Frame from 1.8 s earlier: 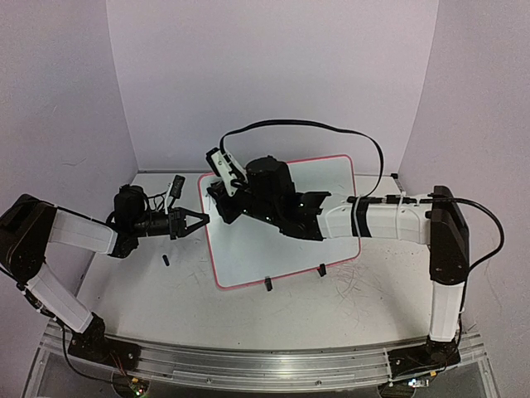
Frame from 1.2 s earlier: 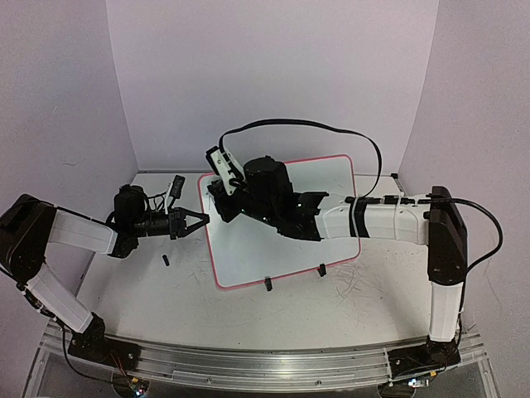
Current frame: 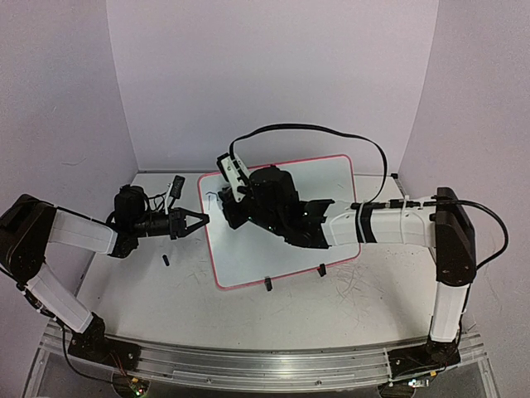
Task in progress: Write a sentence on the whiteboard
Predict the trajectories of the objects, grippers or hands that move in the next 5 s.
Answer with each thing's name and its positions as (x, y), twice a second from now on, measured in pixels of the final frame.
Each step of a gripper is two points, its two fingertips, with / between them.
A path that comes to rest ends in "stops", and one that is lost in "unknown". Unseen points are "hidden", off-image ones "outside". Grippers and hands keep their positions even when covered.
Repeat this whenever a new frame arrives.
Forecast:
whiteboard marker: (221, 197) (216, 202) (211, 207) (217, 203) (225, 197) (224, 195) (223, 200) (224, 204) (227, 197) (233, 197) (233, 197)
robot's right gripper: (222, 193)/(225, 192) (219, 197)/(222, 196) (210, 204)/(213, 202) (229, 193)/(232, 191) (225, 194)/(227, 192) (223, 193)/(226, 191) (225, 196)/(228, 195) (224, 203)/(227, 201) (228, 192)/(231, 191) (234, 194)/(237, 193) (233, 196)/(235, 195)

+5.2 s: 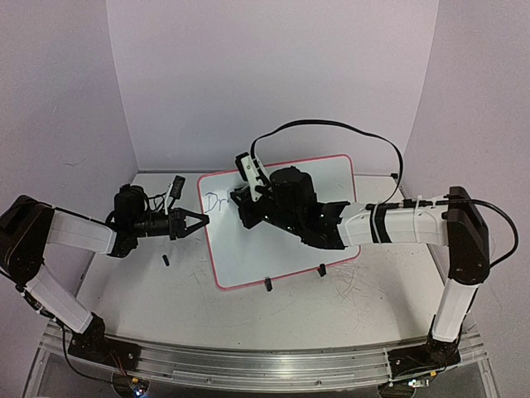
robot's right gripper: (233, 194)/(236, 193) (235, 193)/(238, 191) (237, 190)/(240, 189) (236, 188)/(239, 186) (234, 189)/(237, 188) (234, 196)/(237, 195) (236, 198)/(238, 197) (246, 185)/(248, 184) (246, 190)/(249, 189) (244, 187)/(247, 185) (242, 195)/(244, 194)

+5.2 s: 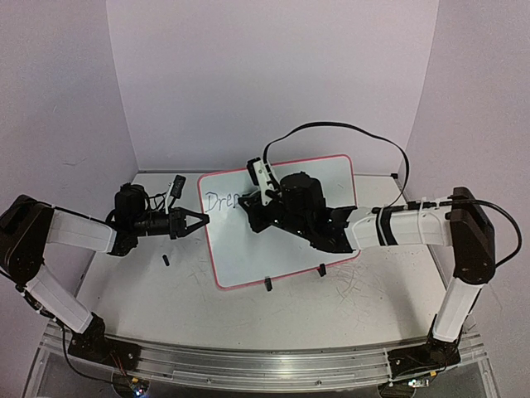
whiteboard marker: (241, 202) (242, 195) (245, 195) (250, 195) (249, 191) (248, 189) (248, 194) (248, 197) (249, 192) (252, 194) (253, 197)
robot's right gripper: (242, 199)/(244, 198) (243, 192)/(246, 191) (244, 189)/(247, 188) (250, 194)/(253, 193) (249, 186)/(252, 185) (249, 184)/(251, 183) (249, 188)/(251, 186) (248, 197)/(251, 196) (251, 186)/(254, 185) (254, 193)/(257, 192) (254, 195)/(257, 194)

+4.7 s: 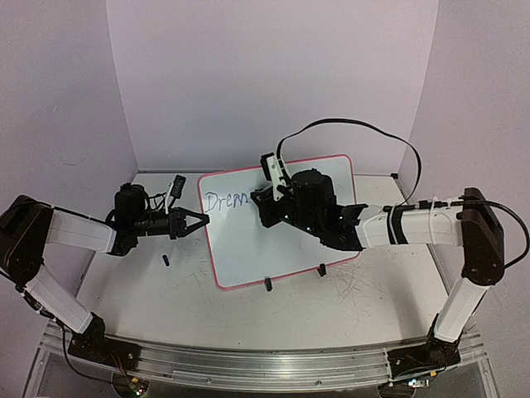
whiteboard marker: (253, 197) (253, 197) (256, 197) (259, 196) (268, 184) (279, 166) (270, 180) (265, 188) stops
robot's right gripper: (254, 194)/(257, 193) (254, 195)/(257, 194) (255, 187)/(257, 186) (259, 182)/(261, 181) (261, 195)/(264, 195) (280, 163)/(282, 162) (268, 180)/(271, 179) (264, 186)/(266, 184) stops

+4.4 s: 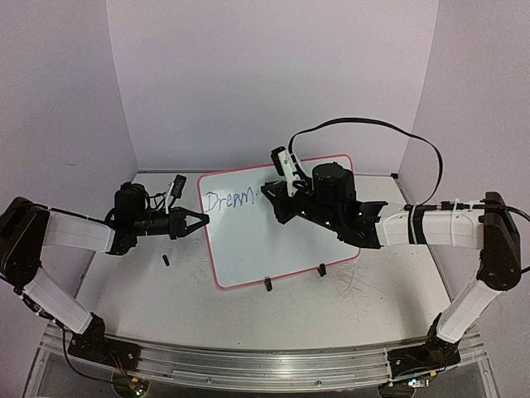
whiteboard marker: (263, 191) (263, 190) (263, 190) (263, 191) (265, 194) (262, 195) (268, 190) (283, 181) (281, 180) (280, 183) (278, 193)
robot's right gripper: (264, 188)/(266, 186) (265, 186)/(268, 184) (264, 186)/(267, 184) (263, 187)/(266, 186) (266, 191)/(269, 190) (267, 193)/(270, 192) (264, 190)/(266, 189) (282, 179)/(285, 178) (279, 178)/(282, 177) (279, 181)/(282, 180) (278, 193)/(281, 192)

